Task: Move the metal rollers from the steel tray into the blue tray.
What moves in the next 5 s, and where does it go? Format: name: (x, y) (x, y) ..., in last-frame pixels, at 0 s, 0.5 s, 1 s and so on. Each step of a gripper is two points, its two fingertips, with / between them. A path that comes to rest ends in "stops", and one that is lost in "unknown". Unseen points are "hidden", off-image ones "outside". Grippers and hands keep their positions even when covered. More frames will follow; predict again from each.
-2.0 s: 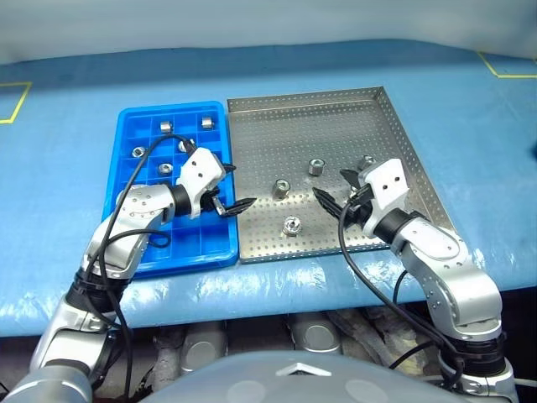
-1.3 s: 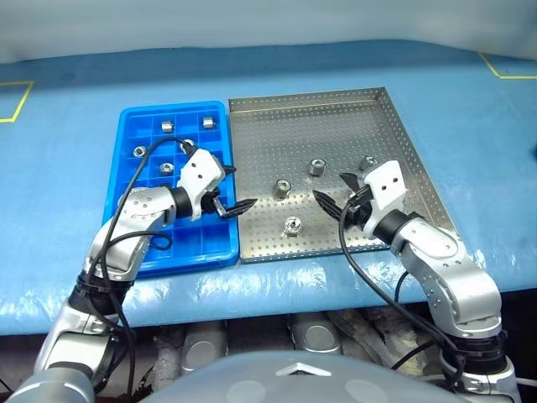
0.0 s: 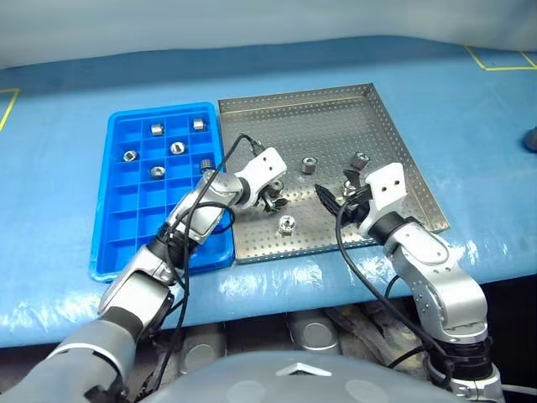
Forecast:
metal roller: (275, 188) (278, 190) (227, 137) (138, 167) (142, 181) hidden (124, 204) (124, 201) (124, 201) (122, 205) (120, 207)
metal roller: (287, 224) (285, 222) (287, 224) (303, 228) (302, 228) (298, 228) (289, 228) (297, 224) (304, 228) (308, 228) (302, 215)
metal roller: (309, 165) (306, 164) (309, 165) (330, 169) (329, 169) (322, 167) (306, 164) (305, 164) stops
metal roller: (351, 188) (348, 186) hidden (374, 196) (373, 196) hidden (349, 186) (347, 186) stops
metal roller: hidden hidden (386, 196) (403, 207) (402, 206) (402, 205) hidden hidden hidden hidden hidden
metal roller: (359, 160) (357, 159) (359, 160) (382, 170) (381, 169) (373, 165) (357, 159) (355, 157) stops
left gripper: (272, 174)/(288, 201) (273, 182)/(286, 196) (228, 129)/(247, 139) (135, 162)/(152, 170) (167, 160)/(189, 172) (232, 158)/(257, 178) (284, 210)/(296, 234) (284, 212)/(296, 228) (294, 210)/(303, 229) (299, 207)/(312, 233) (299, 206)/(310, 222)
right gripper: (315, 184)/(344, 170) (317, 179)/(347, 165) (303, 185)/(330, 170) (290, 187)/(315, 170) (296, 188)/(322, 171) (311, 193)/(338, 177) (326, 204)/(353, 189) (322, 201)/(351, 187) (319, 200)/(347, 186) stops

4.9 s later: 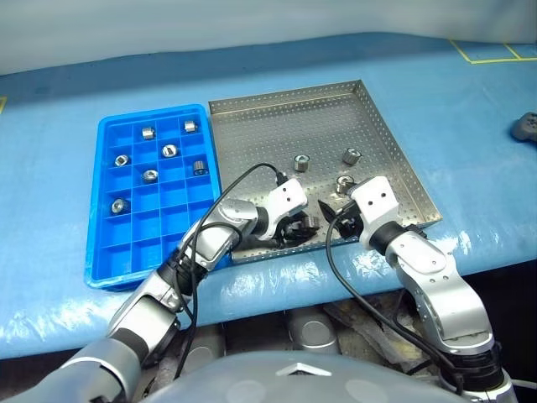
metal roller: (120, 207) (118, 207) hidden hidden hidden (133, 194) (114, 207) (103, 215) (96, 220) (96, 219) hidden
metal roller: (310, 224) (272, 179) (171, 195) (154, 215) (142, 235) (132, 245) (115, 261) (106, 270) (100, 276) hidden hidden
metal roller: (301, 163) (300, 163) (323, 168) (330, 170) (335, 171) (322, 168) (303, 164) (291, 163) (265, 145) (207, 149) (168, 196)
metal roller: (344, 185) (343, 184) (366, 193) (373, 197) (377, 200) hidden (339, 182) (333, 181) (327, 179) (337, 183) (362, 192)
metal roller: hidden (376, 188) (398, 202) (405, 208) (409, 211) (397, 202) hidden (359, 182) (357, 181) (368, 186) (394, 200)
metal roller: (352, 156) (351, 156) (375, 166) (383, 170) (388, 172) (374, 165) (350, 156) (338, 153) (331, 150) (343, 154) (371, 164)
left gripper: (307, 214)/(317, 231) (268, 172)/(279, 185) (164, 189)/(180, 202) (146, 209)/(164, 222) (155, 193)/(178, 209) (260, 160)/(283, 176) (294, 155)/(311, 173) (287, 156)/(302, 166) (264, 136)/(282, 144) (208, 139)/(231, 149) (165, 187)/(190, 198)
right gripper: (318, 200)/(347, 186) (311, 199)/(339, 183) (294, 203)/(318, 183) (284, 207)/(306, 185) (281, 206)/(302, 184) (303, 199)/(328, 181) (314, 199)/(341, 185) (314, 200)/(342, 186) (307, 202)/(335, 187) (297, 203)/(323, 187) (286, 204)/(309, 184)

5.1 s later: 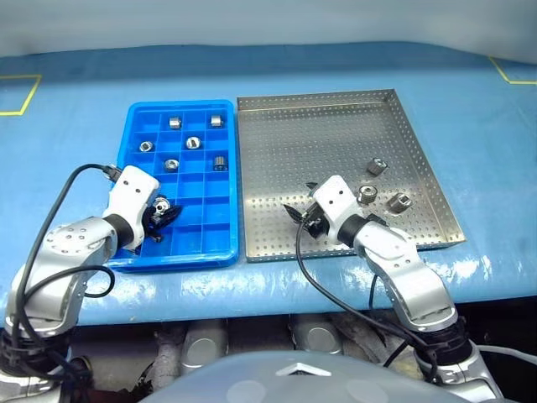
metal roller: (160, 205) (167, 216) hidden (159, 221) (160, 220) (163, 219) (166, 218) (167, 216) (169, 215) (169, 214) hidden
metal roller: (367, 194) (369, 195) (364, 194) (361, 195) (317, 190) (248, 181) (205, 181) (200, 178) (195, 175) (197, 182) (190, 184)
left gripper: (157, 196)/(182, 207) (178, 164)/(210, 183) (258, 175)/(287, 197) (257, 178)/(286, 199) (221, 175)/(250, 191) (161, 167)/(189, 176) (135, 167)/(161, 174) (138, 170)/(164, 178) (140, 173)/(167, 181) (150, 170)/(177, 177) (244, 168)/(273, 182)
right gripper: (284, 204)/(306, 184) (292, 194)/(317, 175) (360, 169)/(387, 163) (350, 187)/(375, 181) (305, 191)/(327, 181) (234, 188)/(257, 172) (191, 189)/(215, 171) (187, 187)/(209, 170) (184, 184)/(202, 168) (191, 169)/(211, 149) (373, 161)/(401, 157)

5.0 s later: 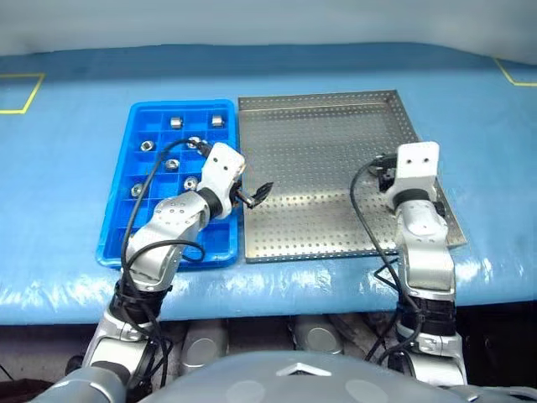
metal roller: (138, 191) (133, 194) (139, 191) (140, 190) (140, 190) (135, 193) (129, 198) (122, 202) stops
metal roller: hidden (129, 246) hidden hidden hidden (132, 244) (126, 249) (120, 254) stops
metal roller: hidden (159, 221) (164, 217) (164, 217) (164, 217) (162, 219) (155, 223) (149, 228) stops
metal roller: (190, 184) (185, 186) (191, 184) (192, 184) (192, 184) (188, 185) (181, 188) (175, 191) stops
metal roller: hidden hidden (400, 202) hidden hidden hidden hidden (323, 152) (324, 161) (322, 161) (319, 160)
metal roller: (378, 166) (371, 165) (369, 157) (363, 152) (362, 151) (358, 149) hidden hidden hidden hidden hidden
left gripper: (244, 168)/(273, 182) (251, 174)/(279, 188) (248, 175)/(274, 190) (247, 175)/(274, 189) (251, 178)/(278, 193) (261, 179)/(287, 195) (292, 164)/(315, 182) (323, 149)/(342, 170) (308, 167)/(330, 178) (310, 165)/(332, 175) (310, 162)/(332, 168)
right gripper: (373, 161)/(401, 157) (369, 160)/(396, 156) (357, 161)/(383, 157) (352, 160)/(381, 156) (379, 179)/(405, 175) (392, 177)/(413, 175) (361, 116)/(376, 114) (329, 54)/(339, 52) (330, 76)/(337, 75) (328, 77)/(335, 76) (324, 78)/(331, 77)

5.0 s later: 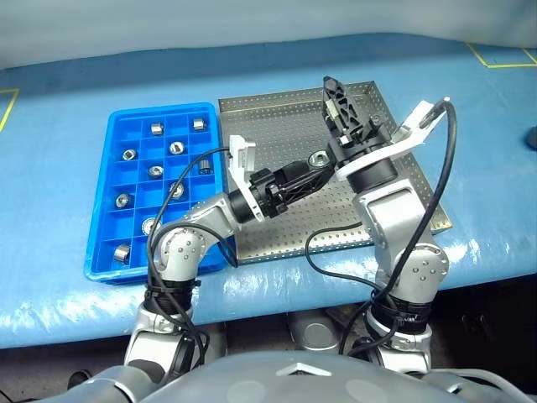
metal roller: (124, 201) (124, 201) (125, 200) (126, 200) hidden hidden hidden (137, 191) hidden (109, 210) (67, 248)
metal roller: (122, 253) (122, 253) (123, 253) (124, 251) (126, 250) (128, 248) hidden hidden hidden (111, 264) (79, 305)
metal roller: (151, 226) (151, 226) (151, 226) (153, 225) hidden hidden (162, 218) (162, 218) hidden (140, 235) (105, 267)
metal roller: (177, 191) (177, 191) (177, 190) (179, 189) (182, 187) (185, 186) (188, 185) (188, 185) hidden (164, 196) (123, 221)
metal roller: (319, 160) (319, 160) (318, 160) (306, 165) (253, 182) (201, 199) (190, 222) (188, 234) (192, 242) hidden hidden
metal roller: hidden hidden hidden hidden hidden hidden hidden hidden (366, 150) (330, 140) hidden
left gripper: (310, 162)/(332, 168) (310, 161)/(332, 167) (311, 162)/(331, 166) (299, 167)/(317, 172) (247, 181)/(263, 189) (195, 195)/(210, 207) (180, 219)/(197, 233) (179, 227)/(194, 243) (243, 164)/(267, 186) (328, 127)/(349, 144) (286, 106)/(314, 127)
right gripper: (324, 78)/(331, 77) (324, 78)/(331, 77) (323, 80)/(329, 79) (312, 89)/(319, 87) (298, 118)/(309, 115) (284, 147)/(300, 143) (283, 145)/(297, 142) (285, 144)/(300, 141) (315, 154)/(330, 149) (347, 167)/(364, 164) (361, 177)/(379, 176)

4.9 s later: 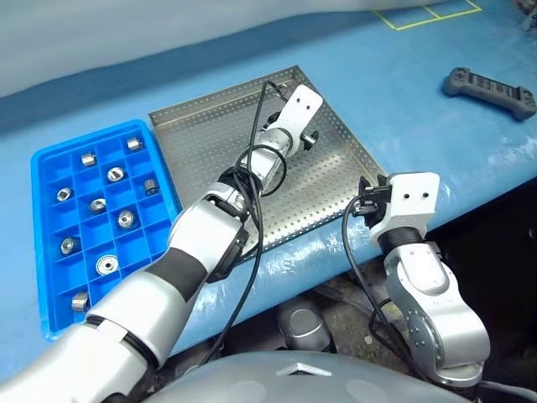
metal roller: (70, 245) (57, 259) (55, 262) (48, 270) (45, 273) (46, 272) (49, 269) (51, 265) (70, 247) (122, 201) hidden
metal roller: (81, 302) (71, 316) (70, 318) (65, 326) (63, 329) (64, 328) (65, 325) (67, 322) hidden (124, 252) (132, 244)
metal roller: (107, 264) (96, 276) (95, 278) (89, 285) (86, 288) (87, 287) (89, 284) (91, 281) hidden (154, 226) (163, 220)
metal roller: (126, 219) (113, 228) (111, 230) (105, 235) (102, 239) (102, 238) (105, 235) (107, 233) hidden (177, 191) hidden
metal roller: hidden hidden hidden hidden hidden hidden hidden (290, 134) (223, 120) (182, 162) (207, 190)
left gripper: (290, 107)/(317, 128) (270, 106)/(301, 123) (261, 115)/(291, 130) (257, 120)/(286, 135) (258, 124)/(280, 135) (265, 126)/(280, 134) (274, 125)/(288, 134) (283, 125)/(297, 134) (219, 113)/(235, 127) (177, 154)/(195, 172) (201, 182)/(216, 200)
right gripper: (362, 176)/(379, 175) (357, 181)/(376, 181) (357, 189)/(375, 188) (354, 197)/(372, 196) (352, 199)/(369, 199) (349, 196)/(366, 195) (344, 187)/(361, 186) (339, 178)/(356, 176) (323, 175)/(339, 170) (272, 179)/(285, 171) (270, 184)/(282, 175)

